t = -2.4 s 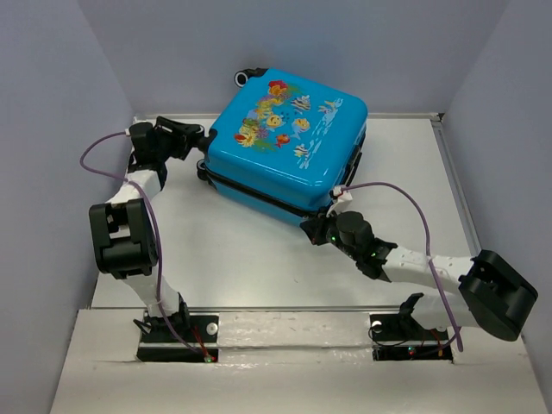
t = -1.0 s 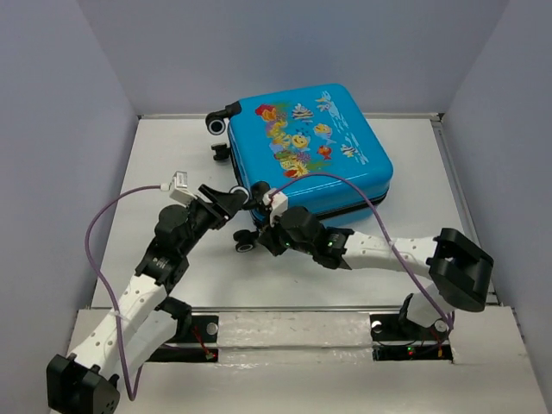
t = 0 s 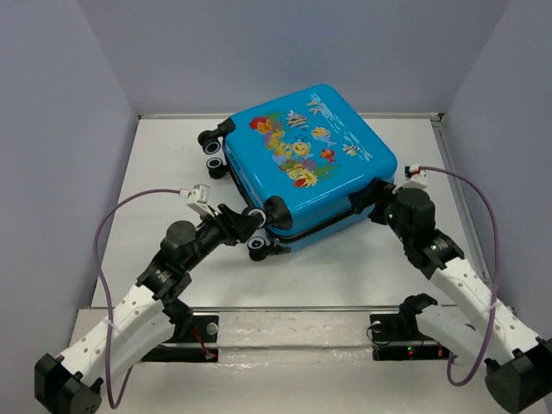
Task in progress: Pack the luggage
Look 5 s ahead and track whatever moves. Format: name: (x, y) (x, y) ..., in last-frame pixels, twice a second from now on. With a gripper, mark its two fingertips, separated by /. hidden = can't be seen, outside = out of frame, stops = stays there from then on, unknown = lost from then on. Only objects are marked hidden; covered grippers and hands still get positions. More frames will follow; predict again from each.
blue suitcase with fish print: (303, 168) (276, 152) (266, 146) (266, 146) (266, 146) (266, 146) (266, 146) (274, 149) (284, 152) stops
robot's left gripper: (250, 218)/(262, 218) (294, 245)/(295, 245) (308, 225)/(310, 226) (164, 181)/(191, 170) (161, 182)/(191, 177) (160, 167)/(189, 166) (167, 164)/(190, 165) (191, 175)/(213, 175) (216, 188)/(235, 189) (213, 197)/(238, 195) (223, 206)/(235, 205)
robot's right gripper: (351, 193)/(375, 201) (331, 177)/(350, 183) (341, 186)/(344, 186) (310, 223)/(313, 222) (310, 225)/(314, 223) (309, 226)/(313, 224) (307, 228)/(314, 224) (307, 228)/(317, 222) (318, 226)/(332, 220) (335, 224)/(350, 223) (340, 222)/(353, 221)

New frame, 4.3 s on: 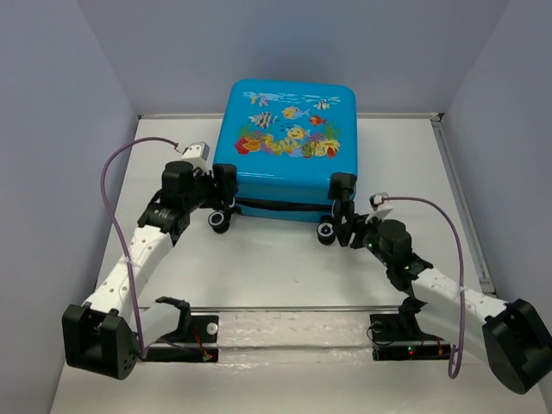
blue suitcase with fish print: (287, 154) (287, 153) (287, 153) (287, 152) (286, 152) (286, 151) (286, 151) (293, 151) (301, 152) (297, 151) (296, 153)
robot's left gripper: (215, 191)/(236, 190) (216, 206)/(237, 203) (222, 205)/(236, 202) (222, 203)/(235, 201) (223, 204)/(236, 201) (223, 204)/(236, 201) (223, 203)/(236, 200) (228, 202)/(240, 199) (256, 212)/(268, 208) (240, 203)/(252, 197) (261, 215)/(272, 210)
robot's right gripper: (334, 224)/(348, 222) (340, 223)/(352, 223) (354, 201)/(367, 201) (348, 205)/(356, 203) (341, 213)/(350, 211) (338, 208)/(347, 205) (340, 207)/(342, 206) (321, 217)/(321, 217) (265, 214)/(265, 214) (216, 209)/(216, 209) (229, 235)/(237, 231)

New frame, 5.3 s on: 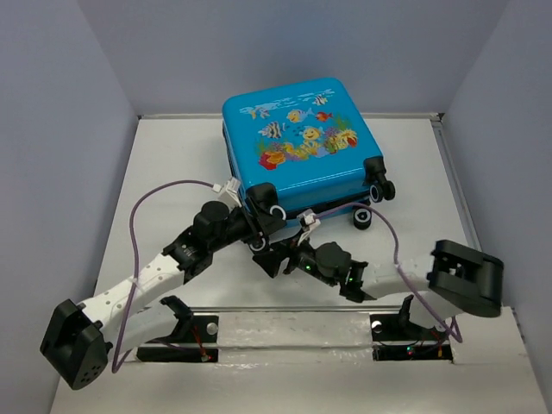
robot's left gripper: (276, 226)/(286, 222) (286, 221)/(299, 216) (280, 217)/(294, 212) (270, 215)/(283, 209) (245, 239)/(255, 236) (260, 227)/(273, 226) (256, 217)/(267, 216) (261, 214)/(267, 213) (264, 214)/(267, 213) (235, 210)/(235, 210) (278, 238)/(290, 242)
robot's right gripper: (254, 253)/(271, 243) (273, 231)/(295, 221) (267, 224)/(286, 213) (262, 214)/(274, 207) (263, 214)/(276, 207) (261, 213)/(274, 206) (259, 214)/(272, 207) (258, 214)/(271, 208) (261, 214)/(274, 207) (282, 222)/(295, 214) (277, 222)/(291, 214)

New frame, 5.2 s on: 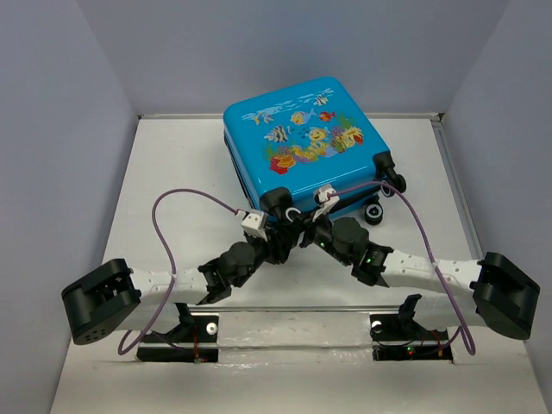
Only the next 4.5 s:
blue suitcase with fish print: (308, 158) (308, 158) (308, 158) (308, 157) (308, 156) (308, 159) (308, 164) (305, 169) (293, 174) (292, 175)
robot's left gripper: (280, 232)/(293, 237) (276, 228)/(285, 229) (267, 228)/(285, 230) (267, 225)/(280, 225) (272, 219)/(276, 219) (273, 223)/(273, 223) (251, 222)/(251, 222) (201, 194)/(226, 183) (171, 188)/(195, 178) (171, 188)/(195, 184)
robot's right gripper: (276, 222)/(289, 214) (274, 224)/(287, 216) (273, 224)/(287, 216) (272, 223)/(285, 215) (270, 220)/(284, 213) (279, 224)/(292, 216) (293, 237)/(306, 227) (277, 241)/(290, 230) (229, 249)/(251, 228) (388, 183)/(411, 170)

